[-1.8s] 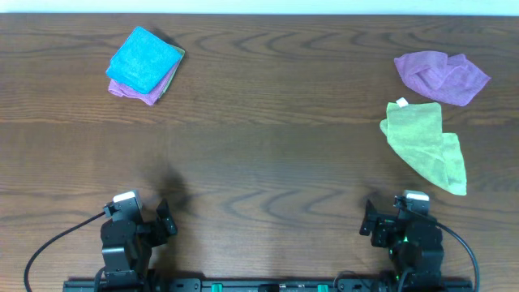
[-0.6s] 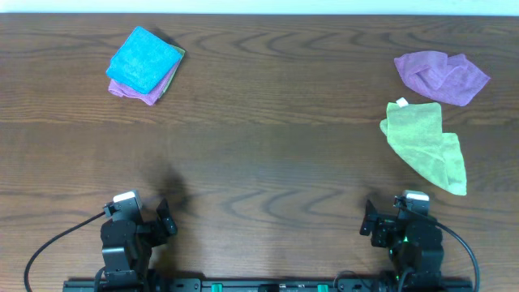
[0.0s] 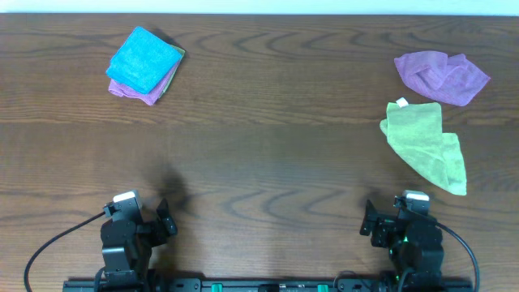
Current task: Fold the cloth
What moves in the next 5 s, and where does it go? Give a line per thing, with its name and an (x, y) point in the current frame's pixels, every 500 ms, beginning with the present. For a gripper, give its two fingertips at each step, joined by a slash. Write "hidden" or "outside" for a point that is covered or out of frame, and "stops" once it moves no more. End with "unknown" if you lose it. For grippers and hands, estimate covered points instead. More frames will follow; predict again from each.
robot's right gripper: (369, 202)/(410, 207) (369, 202)/(410, 207) (369, 202)/(410, 207) (369, 202)/(410, 207) (369, 202)/(410, 207) (374, 197)/(416, 205) (411, 146)/(457, 163) (447, 82)/(490, 104) (437, 65)/(473, 84) (420, 73)/(448, 88) (422, 75)/(433, 81)

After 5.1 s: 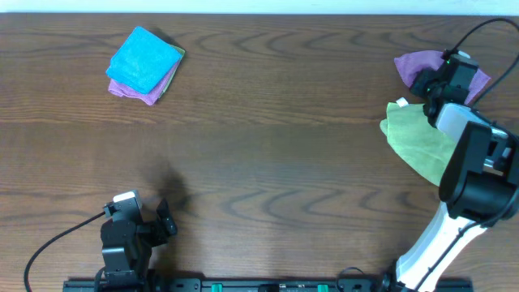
purple cloth: (440, 77) (440, 77) (440, 77) (440, 77) (385, 66) (311, 111) (275, 135) (267, 110) stops
robot's right gripper: (425, 75)/(429, 77) (430, 62)/(430, 62) (425, 58)/(448, 68) (426, 74)/(426, 74) (406, 49)/(406, 49) (319, 97)/(319, 97) (278, 125)/(278, 125) (270, 78)/(288, 69) (267, 122)/(286, 110) (259, 143)/(274, 133) (266, 141)/(266, 140)

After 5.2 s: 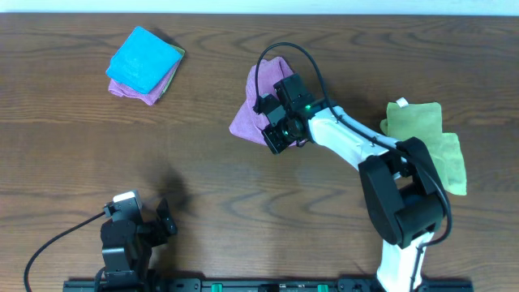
purple cloth: (268, 106) (264, 109) (279, 111) (295, 114) (311, 116) (310, 115) (310, 113) (314, 108) (320, 108) stops
robot's left gripper: (127, 211)/(165, 201) (127, 211)/(165, 201) (127, 211)/(165, 201) (127, 211)/(165, 201) (129, 213)/(164, 199) (138, 213)/(170, 198) stops
robot's right gripper: (266, 140)/(266, 140) (268, 110)/(268, 110) (352, 100)/(352, 100) (363, 105)/(386, 105) (300, 110)/(320, 101) (289, 102)/(306, 93) (301, 89)/(301, 89) (340, 52)/(352, 50) (312, 87)/(336, 81) (278, 134)/(298, 119) (277, 148)/(296, 133)

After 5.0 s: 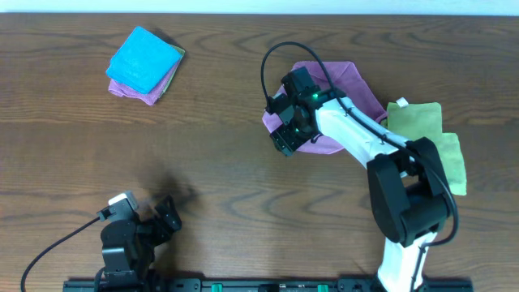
purple cloth: (323, 107) (323, 107) (323, 107) (320, 112) (300, 127) (274, 145) (268, 148) stops
robot's left gripper: (138, 213)/(170, 198) (138, 213)/(170, 198) (138, 213)/(170, 198) (138, 213)/(170, 198) (138, 213)/(170, 198) (138, 213)/(170, 198) (138, 213)/(170, 198) (148, 209)/(179, 198) (159, 192)/(190, 177) (192, 174)/(217, 160) (205, 182)/(229, 168)
robot's right gripper: (277, 148)/(296, 133) (281, 147)/(293, 137) (281, 147)/(292, 138) (287, 144)/(288, 143) (255, 163)/(255, 163) (266, 122)/(280, 111) (250, 177)/(262, 160) (253, 153)/(272, 140) (286, 139)/(307, 137) (306, 137)/(326, 140) (320, 143)/(337, 149)

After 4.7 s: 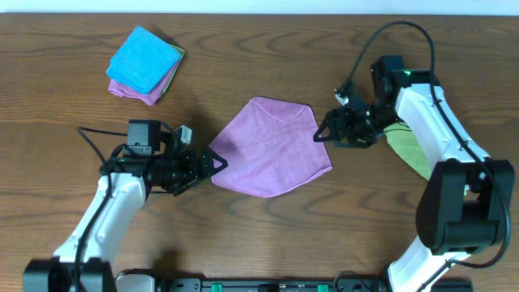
purple cloth: (268, 148) (268, 148) (277, 147) (277, 138) (276, 138) (276, 141) (275, 144) (259, 144) stops
robot's left gripper: (201, 177)/(226, 164) (208, 180)/(231, 165) (237, 160)/(241, 158) (240, 131)/(240, 130) (245, 130)/(248, 129) (247, 139)/(265, 130) (240, 161)/(264, 155) (220, 160)/(243, 152) (215, 155)/(242, 149) (200, 164)/(231, 162) (207, 176)/(232, 172)
robot's right gripper: (315, 138)/(333, 143) (320, 143)/(337, 148) (320, 149)/(338, 154) (314, 168)/(333, 172) (297, 168)/(316, 170) (284, 149)/(303, 151) (274, 153)/(293, 155) (281, 155)/(303, 157) (268, 164)/(291, 162) (268, 165)/(290, 162) (270, 169)/(292, 166)

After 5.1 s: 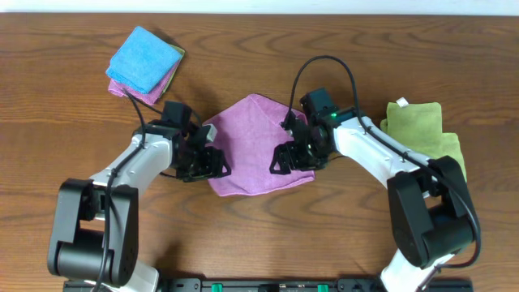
purple cloth: (257, 147) (258, 152) (257, 154) (259, 150) (261, 142) (249, 135) (244, 139) (242, 140) (242, 140) (241, 137) (250, 109)
robot's left gripper: (212, 175)/(230, 172) (218, 185)/(219, 185) (218, 186)/(219, 186) (218, 186)/(219, 186) (226, 120)/(226, 120) (214, 125)/(215, 125) (210, 148)/(211, 148) (210, 151)/(211, 151) (211, 151)/(211, 151) (211, 151)/(212, 151) (215, 81)/(215, 81)
robot's right gripper: (271, 171)/(293, 169) (297, 170)/(320, 171) (299, 186)/(319, 190) (302, 182)/(303, 182) (299, 121)/(300, 121) (299, 162)/(315, 167) (267, 177)/(283, 186) (262, 172)/(276, 183) (266, 175)/(276, 188) (266, 168)/(266, 168) (292, 69)/(292, 69)

